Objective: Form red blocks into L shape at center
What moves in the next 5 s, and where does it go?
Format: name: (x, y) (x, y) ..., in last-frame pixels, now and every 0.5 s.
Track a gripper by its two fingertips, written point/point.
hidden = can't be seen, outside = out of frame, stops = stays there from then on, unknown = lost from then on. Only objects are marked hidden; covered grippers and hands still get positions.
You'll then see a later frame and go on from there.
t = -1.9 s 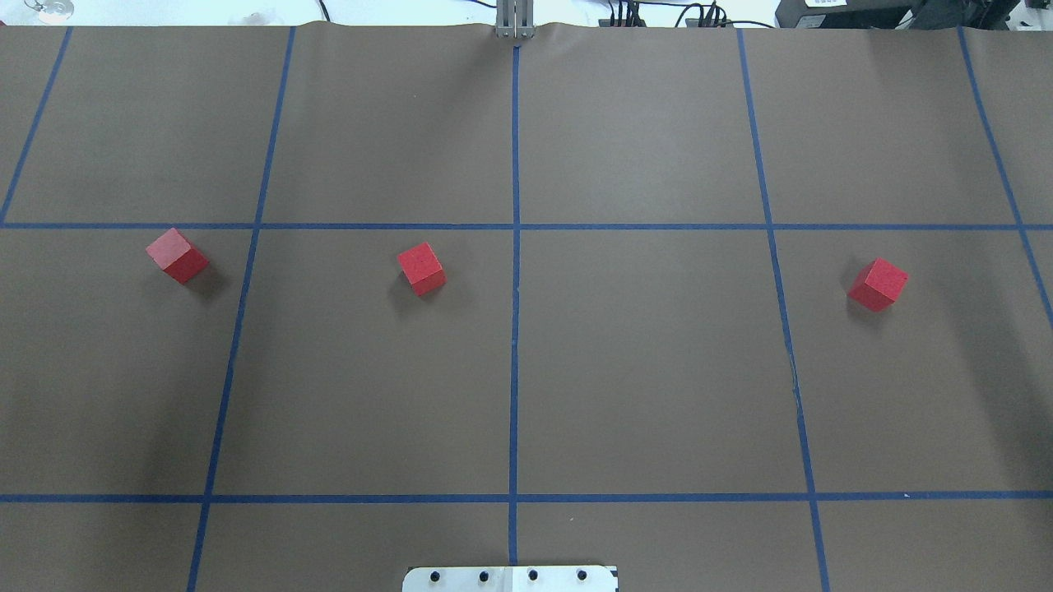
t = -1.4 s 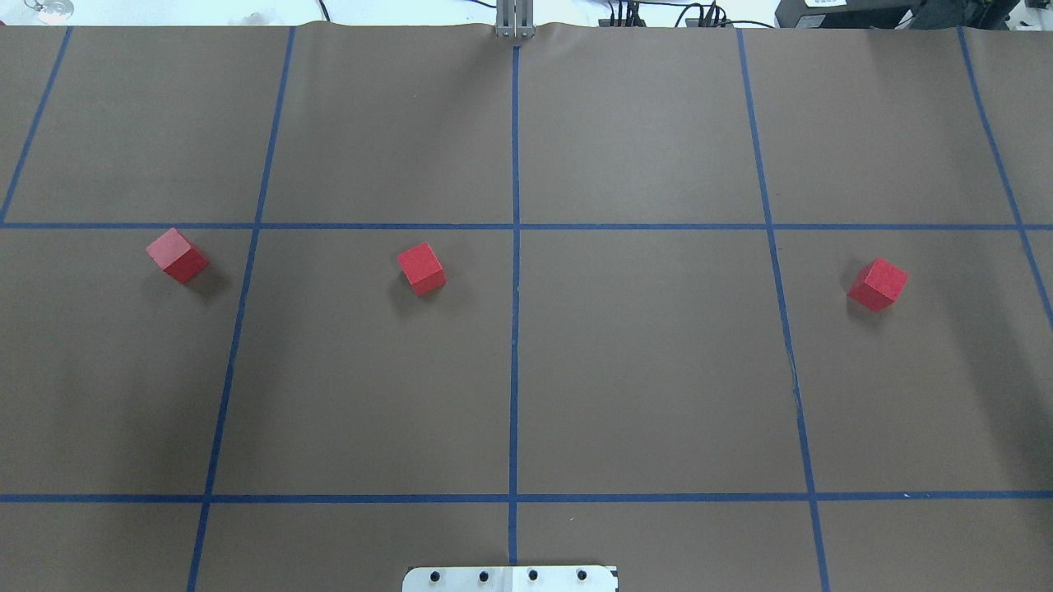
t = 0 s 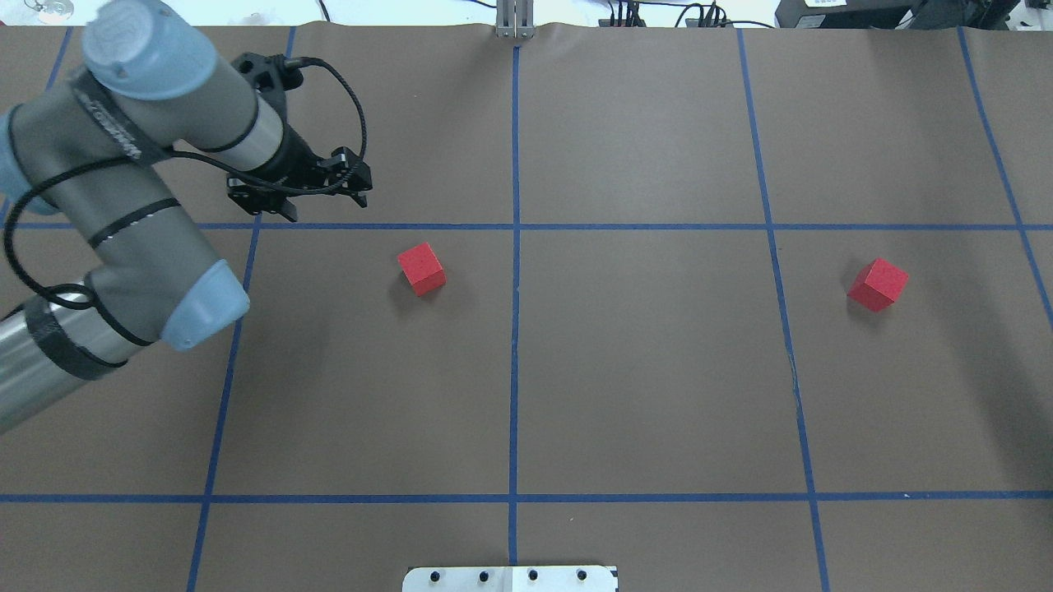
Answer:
red cube: (421, 268) (421, 268) (421, 268) (425, 266) (437, 257) (453, 249) (496, 244) (507, 250) (517, 257) stops
robot's left gripper: (294, 213)/(358, 201) (383, 239)/(442, 221) (389, 260)/(447, 243) (390, 277)/(446, 261) (409, 277)/(441, 267) (435, 256)/(469, 247) (481, 249)/(515, 245) (494, 254)/(527, 251) (498, 259)/(532, 257) (489, 252)/(548, 249) (455, 198)/(518, 191)

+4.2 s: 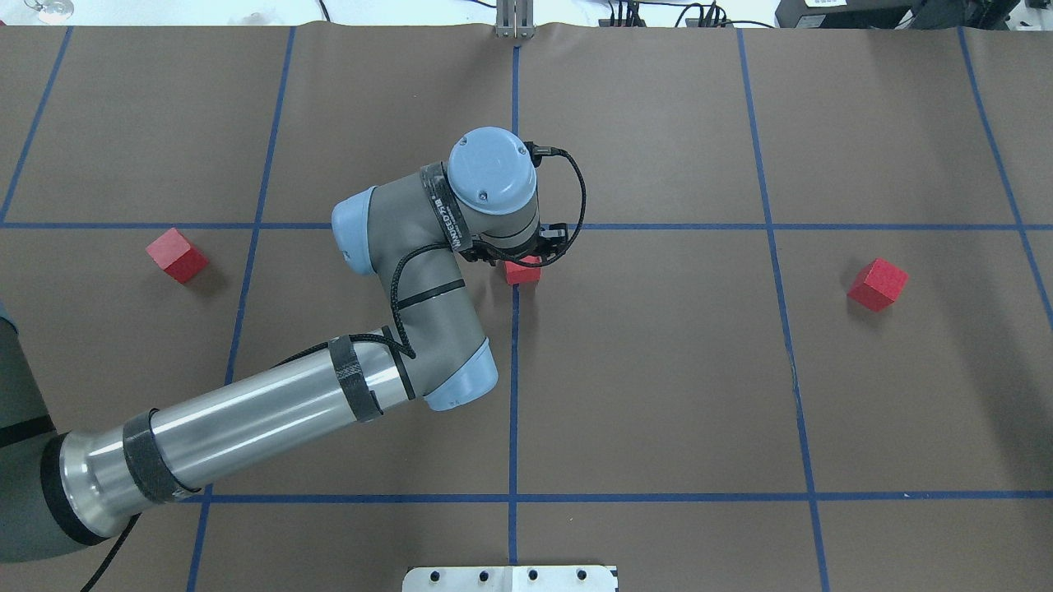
red cube: (877, 285) (877, 285) (877, 285) (877, 285) (877, 285) (877, 285) (877, 285) (877, 285) (874, 283) (833, 258) (775, 243)
robot's left gripper: (495, 258)/(540, 256) (487, 236)/(547, 231) (418, 180)/(483, 173) (336, 173)/(403, 170) (316, 176)/(383, 174) (314, 178)/(381, 176) (314, 181)/(380, 179) (313, 183)/(379, 181) (306, 189)/(373, 186) (294, 193)/(361, 192) (212, 193)/(280, 199)
robot's right gripper: outside outside (1008, 244)/outside (888, 257)/(935, 231) (865, 269)/(902, 235) (859, 289)/(894, 254) (857, 293)/(890, 258) (860, 297)/(892, 264) (867, 294)/(887, 274) (839, 260)/(861, 242) (690, 252)/(721, 241)

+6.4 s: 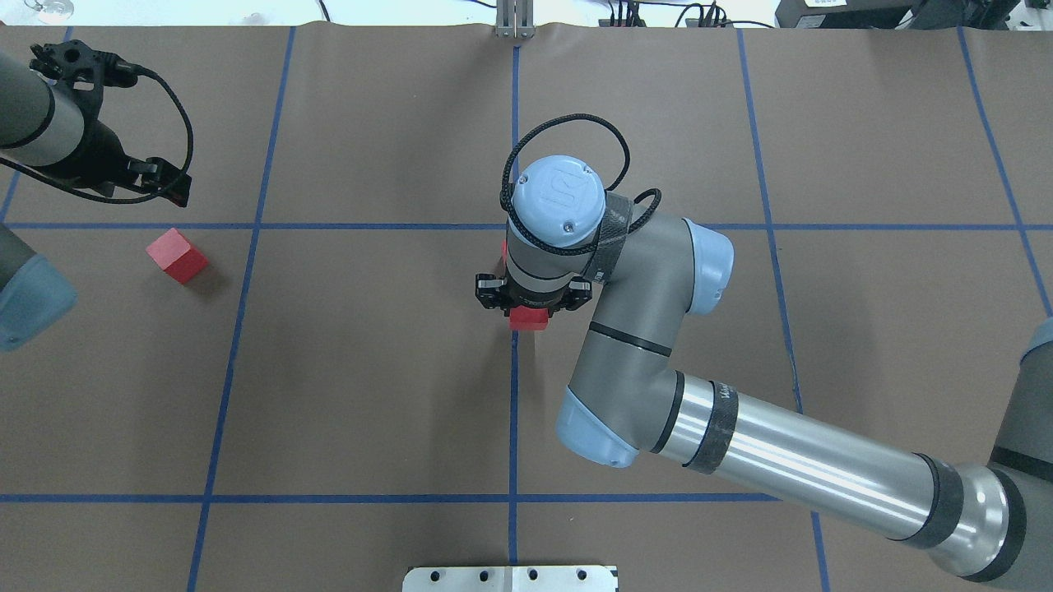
red cube: (528, 307) (528, 297) (528, 286) stops
robot's left gripper: (115, 190)/(183, 200) (113, 191)/(182, 201) (113, 192)/(182, 202) (114, 193)/(182, 202) (114, 193)/(182, 202) (114, 193)/(182, 203) (114, 193)/(182, 203) (108, 201)/(175, 210) (111, 213)/(176, 212) (112, 228)/(176, 209) (129, 253)/(189, 227)
robot's right gripper: (510, 310)/(546, 310) (514, 296)/(549, 296) (512, 289)/(547, 289) (504, 283)/(539, 283) (504, 282)/(539, 283) (505, 281)/(541, 282) (495, 274)/(554, 274) (496, 249)/(557, 251) (512, 216)/(574, 221) (527, 208)/(589, 212) (533, 205)/(595, 209)

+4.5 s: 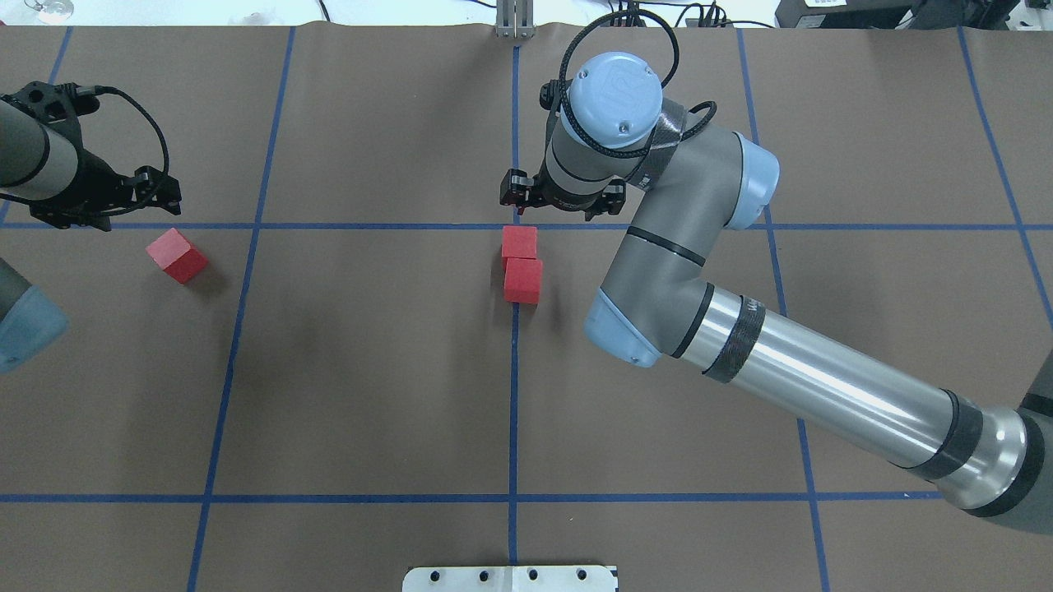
red cube: (176, 255) (176, 255) (176, 255) (176, 255) (176, 255) (184, 248) (207, 230) (282, 225) (357, 220) (415, 218) (442, 222)
robot's left gripper: (112, 227)/(176, 209) (128, 252)/(188, 226) (136, 258)/(195, 232) (141, 255)/(199, 230) (142, 257)/(198, 232) (158, 255)/(194, 237) (181, 230)/(215, 213) (246, 197)/(275, 175) (340, 214)/(356, 185) (399, 232)/(406, 202) (430, 234)/(433, 204)
robot's right gripper: (527, 208)/(588, 213) (533, 205)/(594, 209) (537, 203)/(598, 207) (538, 203)/(599, 207) (539, 203)/(600, 207) (540, 203)/(602, 206) (549, 192)/(611, 195) (636, 156)/(698, 156) (707, 164)/(766, 159) (719, 175)/(778, 167) (718, 174)/(777, 167)

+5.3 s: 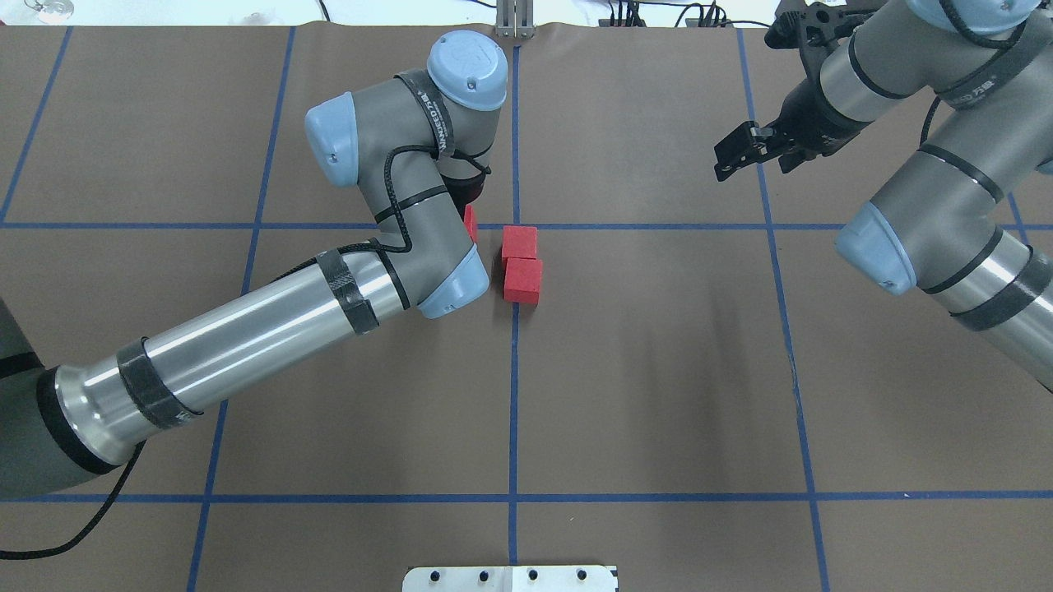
red cube: (457, 224) (471, 232) hidden hidden hidden hidden hidden hidden hidden (484, 250) (484, 250)
robot's left gripper: (445, 244)/(447, 214) (459, 253)/(461, 223) (468, 250)/(470, 220) (467, 254)/(470, 224) (470, 258)/(472, 228) (471, 261)/(474, 231) (475, 265)/(480, 224) (471, 261)/(480, 209) (414, 234)/(439, 185) (257, 204)/(310, 165) (118, 165)/(191, 153)
robot's right gripper: (719, 175)/(778, 168) (720, 176)/(779, 168) (721, 177)/(780, 169) (721, 177)/(780, 170) (722, 177)/(781, 170) (722, 178)/(781, 170) (722, 178)/(781, 171) (721, 177)/(780, 170) (730, 164)/(790, 158) (762, 165)/(823, 161) (818, 157)/(881, 153)

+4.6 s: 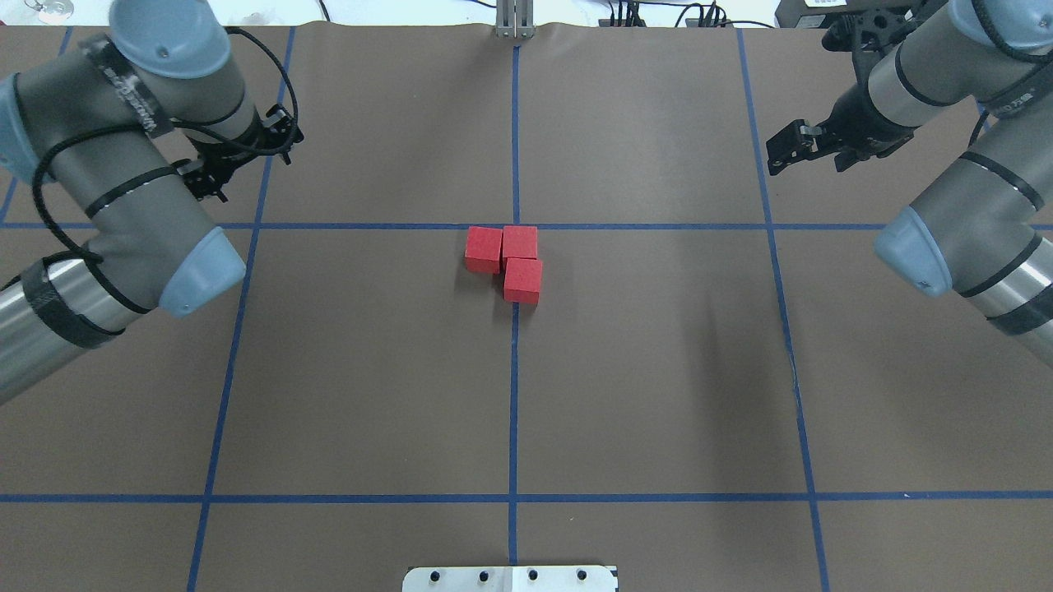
robot's left gripper: (226, 195)/(283, 161) (91, 158)/(167, 151) outside/(10, 146) outside outside outside outside outside stops
robot's right gripper: (771, 169)/(832, 165) (838, 149)/(901, 144) (961, 132)/(1025, 124) (1051, 159)/outside outside outside outside outside outside stops

